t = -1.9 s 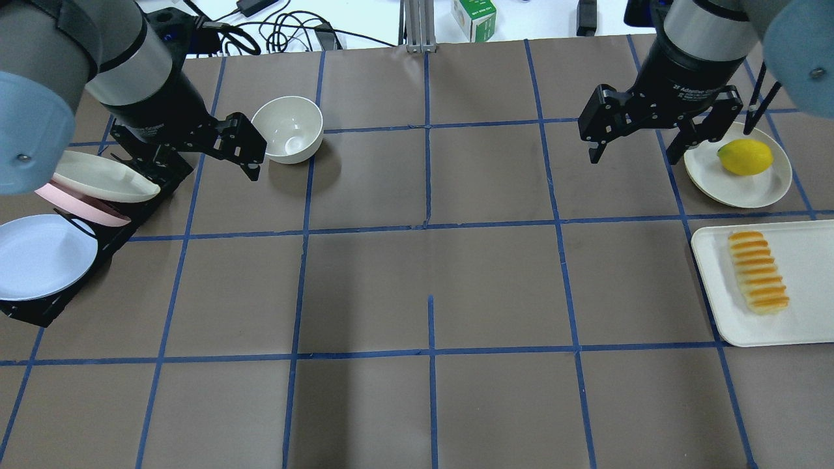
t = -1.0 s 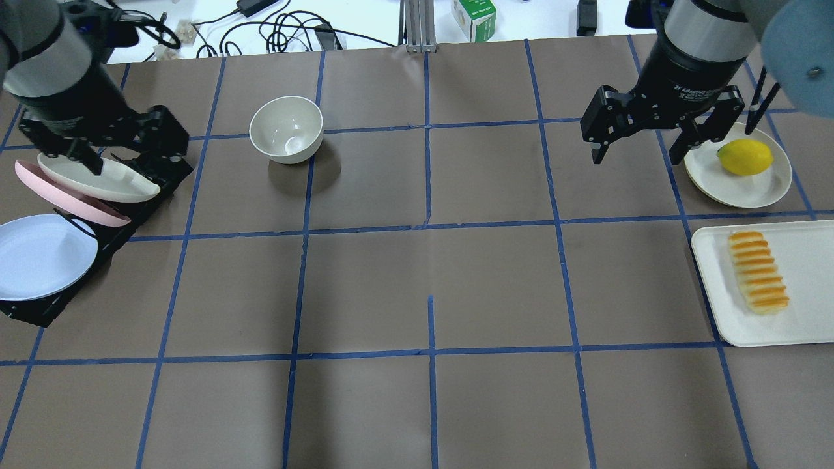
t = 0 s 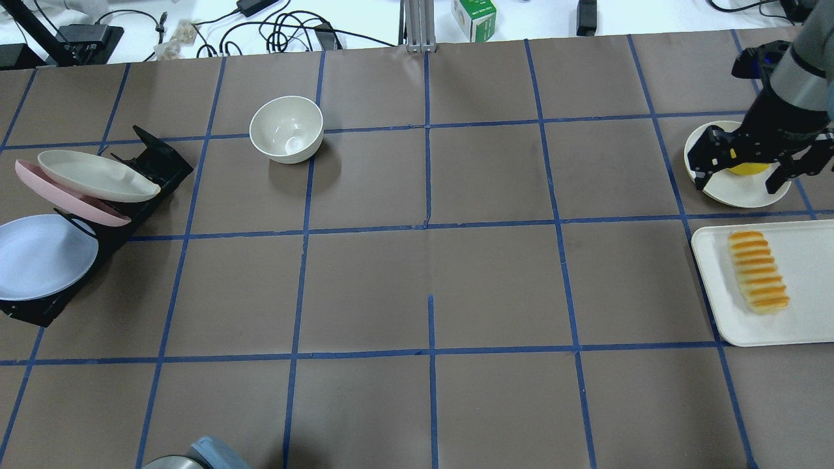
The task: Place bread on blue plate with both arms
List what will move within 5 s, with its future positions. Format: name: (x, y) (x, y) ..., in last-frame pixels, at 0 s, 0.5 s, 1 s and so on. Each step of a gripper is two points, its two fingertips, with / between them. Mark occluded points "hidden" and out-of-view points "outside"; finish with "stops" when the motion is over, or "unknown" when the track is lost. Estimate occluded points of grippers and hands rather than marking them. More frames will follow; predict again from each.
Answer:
blue plate: (39, 257) (39, 257) (39, 257) (39, 257) (39, 257) (39, 257) (39, 257) (39, 257) (29, 259) (11, 265) (60, 262)
ridged golden bread: (758, 271) (758, 271) (758, 271) (758, 271) (758, 271) (761, 271) (762, 269) (752, 258) (732, 240) (702, 217) (657, 204)
robot's right gripper: (705, 191)/(770, 194) (733, 238)/(791, 237) (742, 258)/(795, 256) (737, 261)/(788, 260) (731, 266)/(780, 265) (735, 271)/(766, 271) (749, 268)/(762, 268) (746, 256)/(757, 256) (726, 235)/(735, 236) (680, 201)/(689, 203) (638, 196)/(647, 197)

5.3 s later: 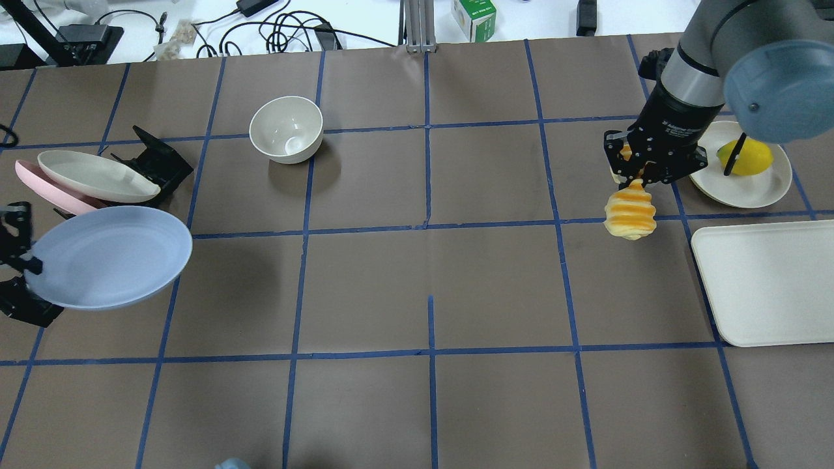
blue plate: (108, 258) (294, 213) (375, 216) (428, 226) (428, 239) stops
ridged golden bread: (629, 201) (594, 198) (585, 202) (571, 206) (535, 212) (500, 224) (465, 240) (430, 256) stops
robot's left gripper: (34, 275)/(34, 275) (235, 231)/(235, 231) (339, 230)/(339, 230) (380, 251)/(380, 251) (377, 251)/(386, 245) (307, 213)/(355, 190) (185, 193)/(251, 186) (182, 178)/(251, 178) (188, 165)/(258, 164) (168, 149)/(240, 147) (178, 137)/(249, 135)
robot's right gripper: (622, 193)/(631, 195) (588, 189)/(597, 192) (583, 195)/(592, 197) (573, 197)/(581, 199) (541, 198)/(550, 200) (479, 210)/(487, 211) (427, 233)/(434, 233) (418, 250)/(425, 250) (410, 252)/(430, 252) (401, 239)/(449, 238) (468, 197)/(523, 198)

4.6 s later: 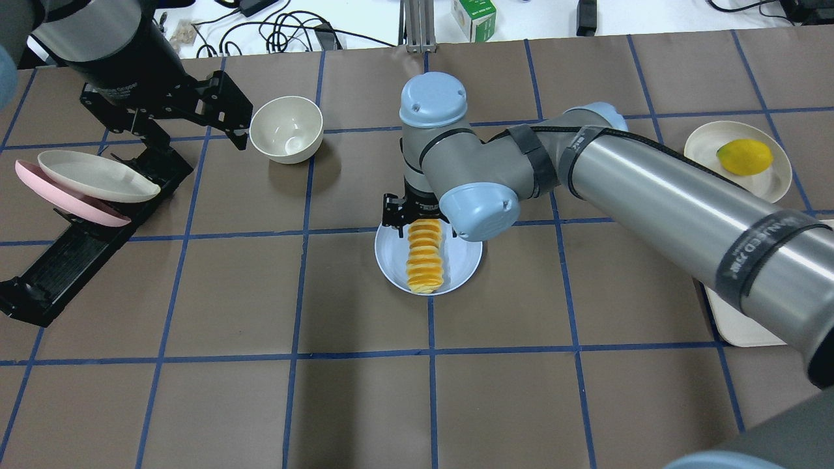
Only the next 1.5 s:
robot's left gripper: (169, 148)/(240, 145) (180, 137)/(251, 136) (189, 139)/(259, 139) (190, 146)/(260, 146)
robot's right gripper: (404, 234)/(453, 234) (479, 191)/(535, 191) (569, 168)/(636, 172) (595, 164)/(668, 169)

